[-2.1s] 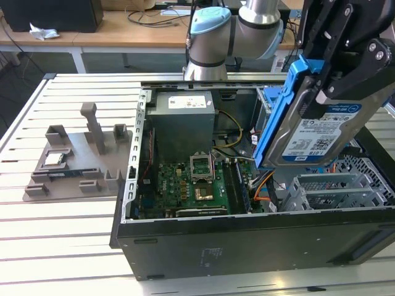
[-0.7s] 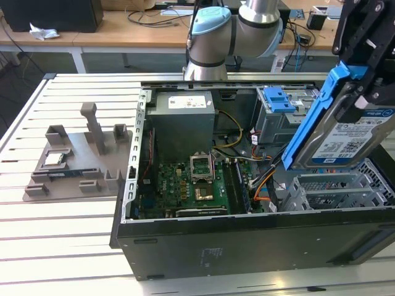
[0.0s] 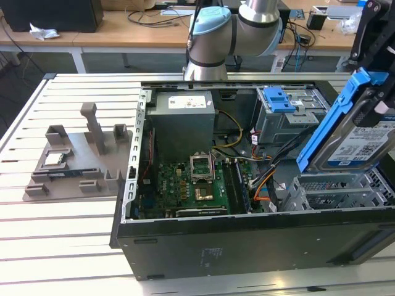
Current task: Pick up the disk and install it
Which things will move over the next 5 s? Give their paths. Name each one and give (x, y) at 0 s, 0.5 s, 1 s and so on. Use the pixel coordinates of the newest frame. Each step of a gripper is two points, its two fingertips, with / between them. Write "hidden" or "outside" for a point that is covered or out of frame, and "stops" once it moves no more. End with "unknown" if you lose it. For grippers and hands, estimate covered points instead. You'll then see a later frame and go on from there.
hard disk in blue caddy: (370, 128) (375, 130) (378, 131) (379, 132) (379, 132) (378, 134) (376, 138) (373, 141) (370, 145) (368, 146) (365, 148)
black robot gripper: (365, 126)/(360, 117) (371, 129)/(366, 121) (375, 131)/(370, 123) (376, 132)/(371, 123) (376, 132)/(371, 124) (375, 135)/(370, 126) (372, 139)/(367, 130) (368, 142)/(364, 133) (364, 145)/(360, 136) (362, 146)/(358, 138) (359, 148)/(355, 140)

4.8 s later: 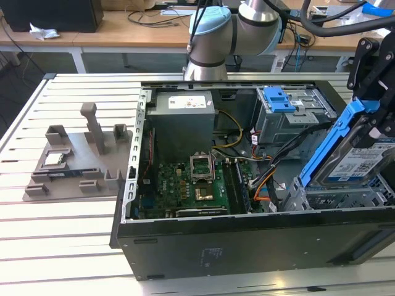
hard disk in blue caddy: (367, 147) (363, 150) (359, 155) (354, 160) (348, 167) (337, 180) (326, 194) (317, 204) stops
black robot gripper: (360, 147)/(356, 139) (357, 150)/(353, 142) (354, 155)/(349, 146) (349, 160)/(345, 152) (345, 164)/(342, 156) (343, 163)/(339, 156) (340, 161)/(337, 155) (339, 160)/(337, 155) (343, 160)/(340, 155) (347, 160)/(344, 155) (351, 160)/(348, 155)

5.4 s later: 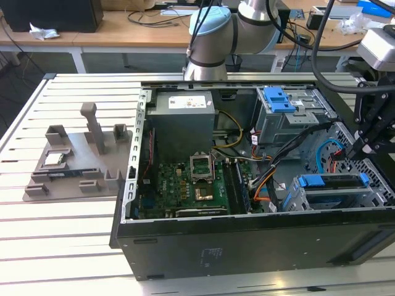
black robot gripper: (354, 160)/(351, 155) (354, 160)/(351, 155) (358, 162)/(350, 153) (365, 165)/(349, 150) (374, 161)/(358, 147) (367, 159)/(353, 145) (361, 158)/(348, 144) (360, 160)/(347, 145) (358, 164)/(347, 151) (355, 168)/(347, 157) (352, 172)/(346, 164)

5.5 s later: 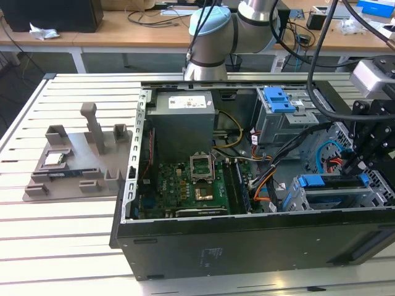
black robot gripper: (349, 176)/(346, 170) (349, 177)/(345, 171) (348, 177)/(345, 172) (348, 178)/(345, 172) (348, 178)/(345, 172) (348, 177)/(345, 172) (346, 179)/(343, 173) (345, 179)/(342, 174) (350, 173)/(347, 168) (355, 165)/(352, 161) (365, 152)/(362, 148)

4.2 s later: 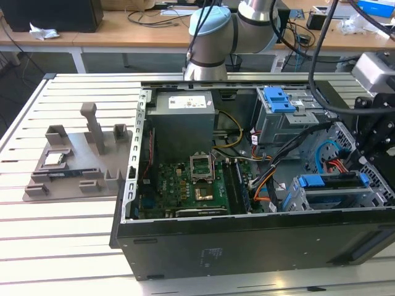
black robot gripper: (352, 170)/(349, 166) (359, 160)/(356, 155) (367, 150)/(364, 145) (367, 150)/(363, 144) (368, 152)/(361, 142) (371, 155)/(358, 139) (371, 157)/(356, 139) (368, 158)/(354, 140) (366, 159)/(351, 142) (363, 160)/(349, 143) (360, 163)/(346, 146)

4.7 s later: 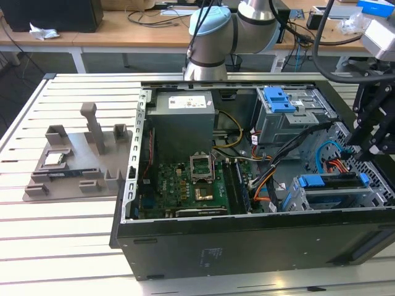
black robot gripper: (362, 161)/(348, 144) (359, 164)/(345, 147) (356, 163)/(346, 151) (351, 160)/(348, 155) (351, 161)/(347, 156) (347, 165)/(344, 160) (345, 169)/(342, 164) (344, 172)/(341, 167) (343, 175)/(340, 170) (342, 176)/(339, 171) (341, 178)/(338, 173)

